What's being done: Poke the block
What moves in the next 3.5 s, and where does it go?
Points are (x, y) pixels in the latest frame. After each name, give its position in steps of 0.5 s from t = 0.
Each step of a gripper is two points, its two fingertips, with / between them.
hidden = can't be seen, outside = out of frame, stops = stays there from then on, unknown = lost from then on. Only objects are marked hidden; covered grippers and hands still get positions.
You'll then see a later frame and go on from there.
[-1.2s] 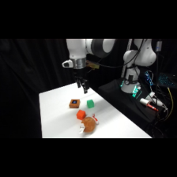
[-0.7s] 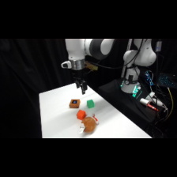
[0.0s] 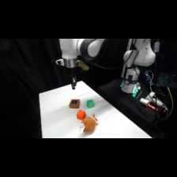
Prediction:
black robot gripper: (73, 88)/(74, 89) (73, 90)/(73, 91) (72, 92)/(72, 93) (72, 95)/(72, 96) (73, 99)/(73, 99) (74, 101)/(74, 102) stops

